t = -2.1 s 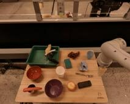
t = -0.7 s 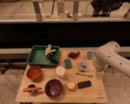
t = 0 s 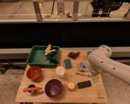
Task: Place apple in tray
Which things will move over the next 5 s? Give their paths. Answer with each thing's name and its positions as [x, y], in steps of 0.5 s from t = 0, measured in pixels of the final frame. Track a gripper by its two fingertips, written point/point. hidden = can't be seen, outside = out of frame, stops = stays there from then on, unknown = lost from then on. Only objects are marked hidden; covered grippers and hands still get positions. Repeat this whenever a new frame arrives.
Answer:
robot's right gripper: [95, 81]/[88, 66] [94, 82]/[84, 67] [92, 82]/[82, 69] [90, 82]/[79, 69] [89, 82]/[78, 70] [87, 82]/[75, 70] [85, 82]/[74, 71] [84, 83]/[72, 71] [83, 83]/[71, 72] [82, 83]/[71, 73] [82, 83]/[70, 73]

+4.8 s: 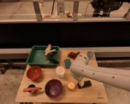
yellow-red apple: [71, 86] [71, 86] [71, 86] [71, 86] [71, 86] [71, 86] [71, 86] [71, 85] [71, 84] [70, 82] [70, 81]
robot's right gripper: [82, 83]/[71, 73] [82, 83]/[70, 73] [82, 84]/[70, 73] [81, 84]/[70, 73] [81, 84]/[70, 73] [82, 85]/[71, 74] [82, 87]/[71, 76] [80, 89]/[70, 79] [78, 90]/[68, 80] [77, 90]/[67, 80] [74, 86]/[70, 82]

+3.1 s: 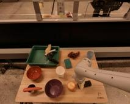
yellow-red apple: [71, 86] [71, 85] [71, 83] [70, 82] [70, 81] [69, 79] [69, 78] [69, 77] [68, 75] [68, 74] [67, 73]
robot's right gripper: [82, 87]/[71, 77] [80, 90]/[69, 79] [78, 90]/[68, 80] [76, 89]/[67, 80] [74, 85]/[71, 82] [73, 81]/[73, 80] [73, 78]/[72, 77] [72, 76]/[71, 75] [70, 74]/[69, 73] [70, 72]/[69, 71] [69, 71]/[68, 70]

